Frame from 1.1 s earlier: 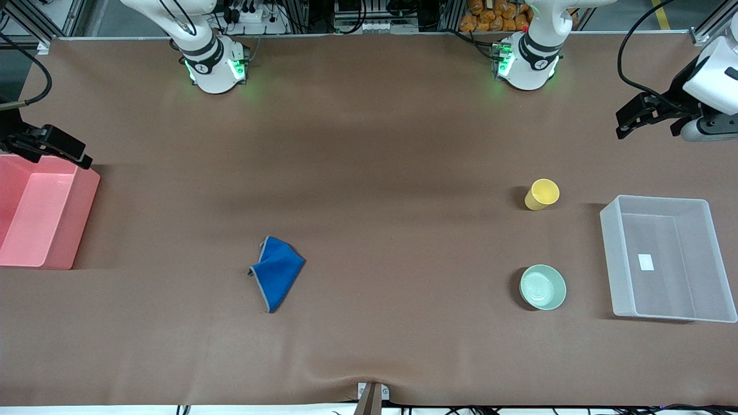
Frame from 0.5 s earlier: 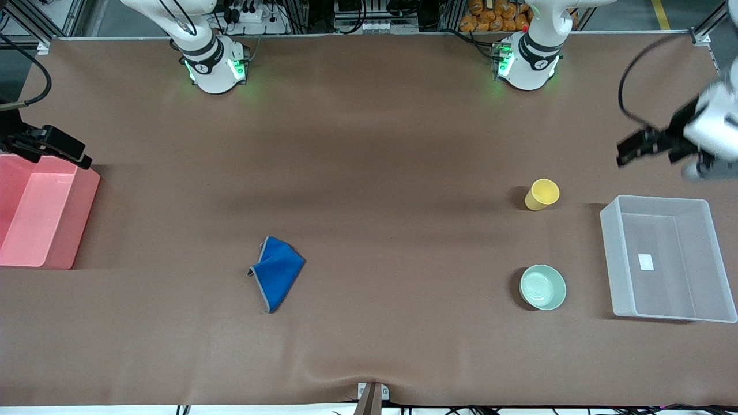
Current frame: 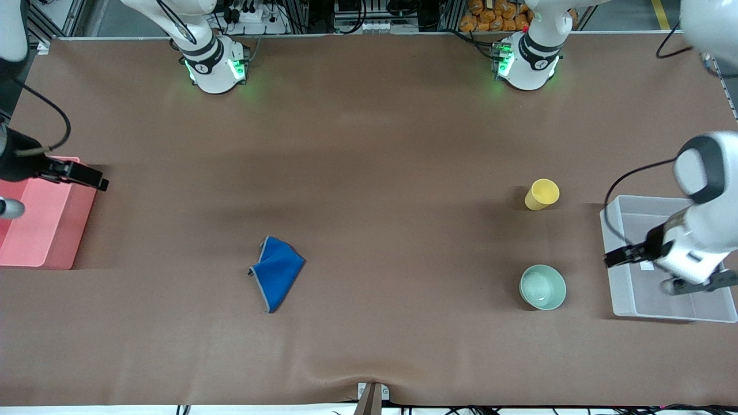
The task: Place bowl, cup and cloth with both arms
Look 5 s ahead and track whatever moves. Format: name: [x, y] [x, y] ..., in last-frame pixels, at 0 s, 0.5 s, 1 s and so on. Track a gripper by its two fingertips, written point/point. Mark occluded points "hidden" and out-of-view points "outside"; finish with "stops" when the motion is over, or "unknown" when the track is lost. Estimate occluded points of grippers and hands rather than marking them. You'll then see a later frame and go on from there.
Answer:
blue cloth: [277, 272] [277, 272] [277, 272] [277, 272] [277, 272] [278, 272] [277, 270] [235, 260] [156, 243] [117, 232] [83, 222]
pale green bowl: [542, 287] [542, 287] [542, 287] [551, 289] [600, 286] [676, 255] [667, 238] [650, 237] stops
robot's left gripper: [609, 262]/[645, 256] [556, 279]/[587, 275] [542, 283]/[568, 280] [548, 282]/[558, 281] [620, 290]/[621, 289] [704, 258]/[705, 258] [680, 242]/[681, 242] [675, 240]/[690, 241] [680, 230]/[714, 232] [596, 215]/[627, 213] [554, 198]/[584, 195]
robot's right gripper: [64, 178]/[105, 184] [87, 192]/[125, 198] [143, 217]/[177, 220] [233, 259]/[263, 266] [244, 264]/[269, 276] [252, 264]/[272, 276] [269, 268]/[270, 269] [239, 263]/[240, 263] [150, 242]/[151, 242] [41, 218]/[43, 218] outside

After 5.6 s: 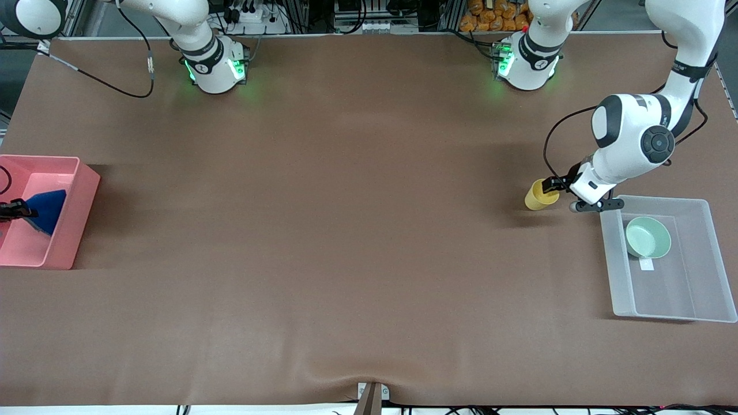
yellow cup: [542, 194] [550, 203] [604, 225] [640, 246] [647, 264] [654, 282] [657, 289] stops
robot's left gripper: [544, 191]/[566, 189] [554, 200]/[555, 200] [603, 226]/[604, 226] [701, 259]/[703, 260] [674, 286]/[675, 286] [669, 289]/[690, 292] [691, 241]/[734, 245] [658, 202]/[705, 200] [624, 187]/[674, 186] [605, 171]/[651, 171] [609, 153]/[658, 153]
robot's right gripper: [42, 211]/[43, 210] [36, 210]/[52, 203] [22, 208]/[48, 192] [55, 177]/[90, 158] [91, 170]/[135, 163] [56, 159]/[103, 151] [84, 148]/[130, 141] [71, 153]/[119, 145] [81, 156]/[129, 147] stops

